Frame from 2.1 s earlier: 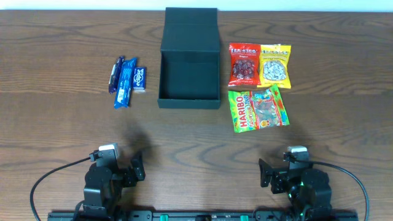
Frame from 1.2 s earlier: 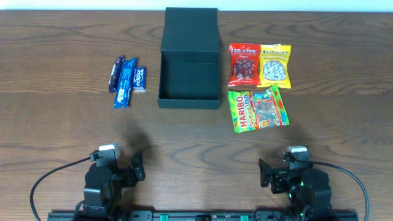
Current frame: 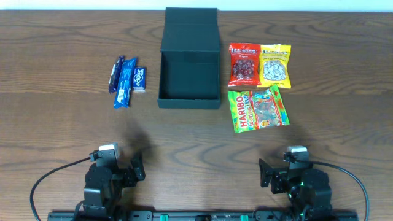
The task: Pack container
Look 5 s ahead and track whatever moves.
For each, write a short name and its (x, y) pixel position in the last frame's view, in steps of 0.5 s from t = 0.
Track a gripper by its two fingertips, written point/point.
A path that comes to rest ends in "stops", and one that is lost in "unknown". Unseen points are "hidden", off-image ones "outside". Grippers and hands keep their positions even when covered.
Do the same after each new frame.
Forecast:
green Haribo candy bag: (259, 110) (259, 110) (259, 110) (259, 110) (259, 110) (259, 110) (254, 106) (248, 103) (246, 112) (248, 120) (251, 120)
right gripper: (260, 159)/(265, 165) (260, 159)/(265, 165) (259, 156)/(267, 162) (256, 137)/(277, 149) (261, 109)/(282, 130) (255, 90)/(273, 118) (248, 87)/(261, 114) (244, 90)/(255, 113) (240, 95)/(252, 118) (240, 100)/(253, 123) (244, 104)/(256, 121)

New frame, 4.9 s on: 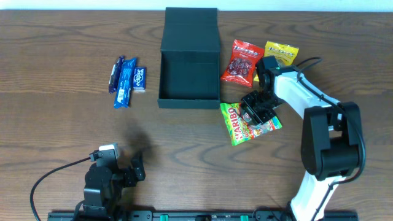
green Haribo candy bag: (251, 120) (253, 120) (248, 104) (190, 76) (181, 78) (182, 81) stops
left gripper: (139, 152)/(135, 158) (139, 152)/(135, 158) (139, 152)/(135, 158) (139, 152)/(135, 158) (139, 152)/(135, 158) (139, 152)/(135, 158) (138, 142)/(125, 146) (136, 124)/(107, 125) (137, 97)/(105, 97) (138, 69)/(107, 66) (136, 90)/(109, 86)
right gripper: (243, 103)/(257, 122) (245, 107)/(254, 118) (244, 97)/(249, 105) (191, 76)/(196, 86) (173, 74)/(180, 87) (175, 68)/(184, 85) (205, 56)/(220, 69) (238, 47)/(266, 48) (246, 47)/(276, 46) stops

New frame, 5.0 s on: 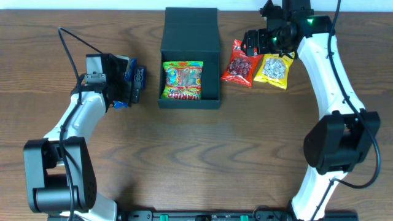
bright blue snack pack: (125, 83) (125, 83) (125, 83) (126, 77) (129, 42) (209, 60) (208, 69) (209, 79) stops
left gripper: (136, 90)/(109, 86) (135, 95)/(112, 91) (130, 92)/(118, 90) (131, 83)/(119, 82) (133, 54)/(120, 52) (212, 74)/(200, 69) (213, 78)/(199, 75) (205, 77)/(179, 72) (147, 60)/(112, 61) stops
right gripper: (246, 50)/(276, 48) (246, 50)/(276, 48) (246, 50)/(276, 48) (246, 50)/(276, 48) (257, 48)/(287, 52) (284, 48)/(315, 58) (284, 49)/(315, 58) (281, 49)/(311, 57) (262, 41)/(291, 46) (233, 62)/(256, 64) (239, 64)/(249, 66)

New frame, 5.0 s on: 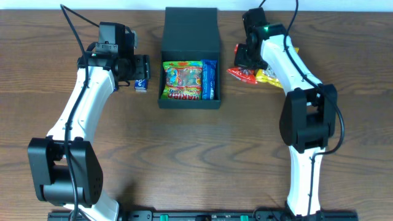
red Hacks candy bag: (245, 63) (184, 53) (178, 61) (181, 70) stops
yellow Hacks candy bag: (276, 64) (276, 64) (276, 64) (276, 64) (276, 64) (276, 64) (276, 66) (268, 66) (262, 71) stops
left gripper: (147, 62)/(112, 61) (125, 53)/(86, 54) (101, 50)/(62, 56) (102, 51)/(63, 56) (104, 52)/(64, 56) stops
right gripper: (239, 64)/(249, 66) (190, 52)/(196, 59) (184, 63)/(192, 68) (180, 54)/(197, 71) (252, 47)/(282, 47) (259, 53)/(284, 64) (264, 62)/(279, 69) (260, 58)/(273, 60) (234, 53)/(260, 49) (247, 64)/(277, 66) (248, 72)/(274, 76)

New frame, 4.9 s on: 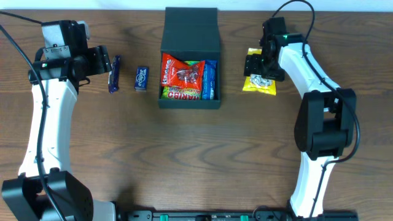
yellow Hacks candy bag: (261, 72) (261, 71) (262, 65) (188, 71) (179, 81) (180, 87) stops
right gripper: (246, 71)/(276, 76) (254, 74)/(268, 77) (256, 69)/(268, 70) (196, 68)/(203, 74) (184, 79)/(193, 83) (184, 85)/(193, 90) (184, 86)/(193, 90) (182, 83)/(197, 90) (179, 87)/(191, 94) (176, 87)/(187, 94) (175, 80)/(186, 87)

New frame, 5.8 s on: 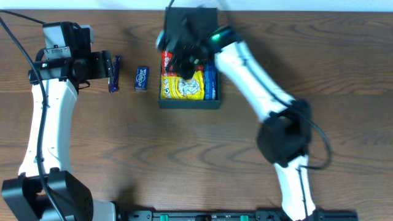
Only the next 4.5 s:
left gripper: (109, 58)/(69, 60) (129, 68)/(100, 66) (147, 76)/(129, 71) (146, 77)/(134, 75) (143, 63)/(131, 61) (178, 63)/(167, 65) (199, 66)/(188, 69) (204, 67)/(193, 68) (211, 66)/(200, 63) (213, 69)/(202, 68)
right gripper: (174, 69)/(185, 76) (212, 41)/(223, 51) (218, 43)/(229, 53) (219, 43)/(229, 53) (240, 41)/(249, 48) (264, 41)/(272, 47) (275, 41)/(282, 48) stops

